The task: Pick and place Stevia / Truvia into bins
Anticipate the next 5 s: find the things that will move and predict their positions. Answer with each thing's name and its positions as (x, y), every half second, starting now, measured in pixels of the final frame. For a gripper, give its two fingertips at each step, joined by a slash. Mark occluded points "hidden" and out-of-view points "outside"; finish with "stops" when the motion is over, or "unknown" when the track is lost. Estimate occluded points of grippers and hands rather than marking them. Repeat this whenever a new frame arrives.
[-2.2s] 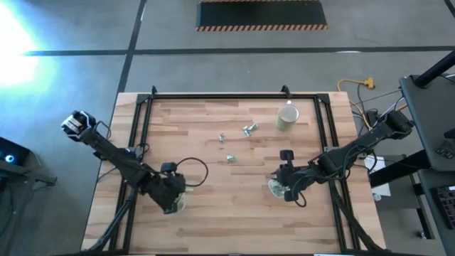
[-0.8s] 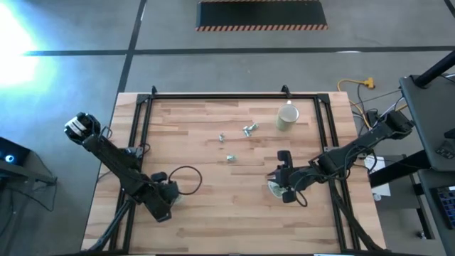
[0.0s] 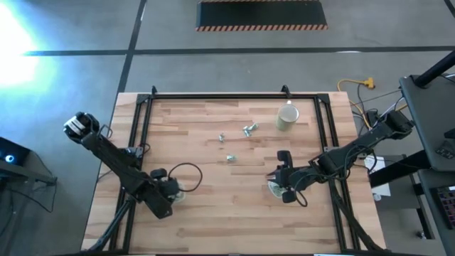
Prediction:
green and white sweetener packet: (231, 158) (231, 158) (231, 158) (231, 158) hidden hidden hidden (238, 159) (256, 173) (270, 182) (273, 185)
robot's left gripper: (174, 194)/(175, 199) (177, 190)/(178, 196) (185, 159)/(187, 166) stops
robot's right gripper: (268, 179)/(267, 176) (267, 179)/(266, 176) (251, 171)/(251, 168) (233, 163)/(232, 156) (233, 160)/(232, 155) (235, 158)/(235, 155) (236, 157)/(236, 157) (243, 158)/(243, 158) (262, 175)/(262, 175) (279, 186)/(279, 186) (281, 188)/(281, 188)

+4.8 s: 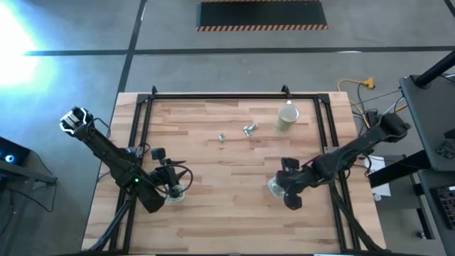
robot's left gripper: (186, 161)/(188, 168) (186, 161)/(188, 168) (186, 162)/(189, 168) (186, 161)/(189, 168) (200, 151)/(202, 158) (212, 136)/(212, 142) (222, 134)/(222, 140) stops
robot's right gripper: (281, 187)/(281, 187) (280, 189)/(280, 189) (279, 191)/(279, 188) (280, 189)/(280, 184) (276, 178)/(276, 174) stops

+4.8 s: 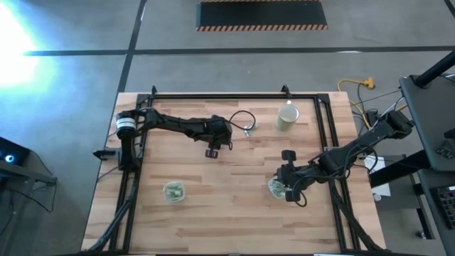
robot's left gripper: (221, 136)/(220, 141) (221, 138)/(221, 139) (220, 137)/(220, 137) (208, 148)/(208, 148) (194, 175)/(194, 175) (184, 192)/(184, 192) (175, 191)/(175, 191) (175, 187)/(175, 189) (172, 180)/(174, 187) (182, 152)/(185, 159) (180, 148)/(184, 154)
robot's right gripper: (274, 179)/(274, 176) (274, 178)/(274, 176) (274, 178)/(274, 176) (274, 179)/(274, 176) (273, 178)/(272, 176) (272, 179)/(272, 176) (271, 179)/(271, 176) (270, 179)/(270, 176) (269, 176)/(269, 173) (260, 164)/(260, 162) (252, 139)/(254, 135)

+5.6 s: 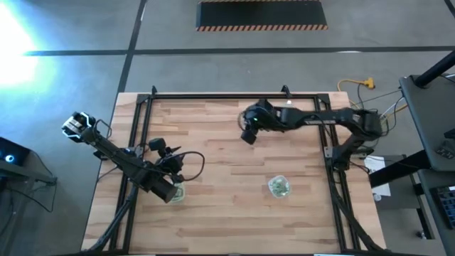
robot's right gripper: (245, 124)/(248, 119) (240, 124)/(243, 119) (242, 129)/(247, 122) (246, 131)/(251, 124) (245, 133)/(250, 126) (245, 134)/(248, 129) (246, 131)/(246, 130) (236, 134)/(237, 133) (241, 150)/(241, 149) (261, 178)/(261, 177) (275, 186)/(275, 185)

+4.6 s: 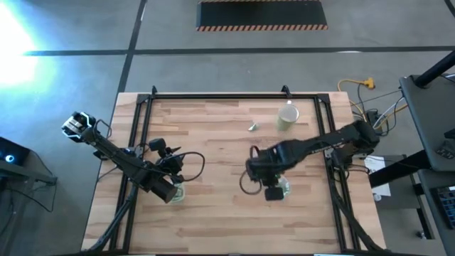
robot's right gripper: (265, 183)/(265, 182) (277, 186)/(277, 185) (281, 185)/(281, 184) (280, 186)/(281, 183) (276, 186)/(276, 180) (253, 159)/(253, 154) (247, 135)/(247, 130) (248, 129)/(248, 120) (251, 130)/(251, 122) (252, 131)/(252, 123) (253, 132)/(254, 125)

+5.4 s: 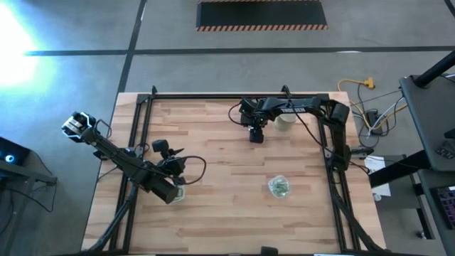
robot's left gripper: (184, 149)/(187, 156) (184, 149)/(187, 156) (184, 149)/(187, 156) (184, 149)/(187, 156) (184, 149)/(187, 156) (185, 150)/(188, 156) (185, 150)/(188, 156) (185, 150)/(188, 156) (185, 150)/(188, 156) (185, 150)/(188, 156) (199, 152)/(202, 159)
robot's right gripper: (254, 132)/(254, 126) (254, 130)/(254, 128) (254, 129)/(254, 128) (250, 138)/(250, 137) (262, 167)/(262, 166) (271, 184)/(270, 183) (280, 189)/(280, 188) (278, 190)/(279, 189) (279, 192)/(279, 188) (269, 186)/(269, 180) (249, 175)/(248, 168)

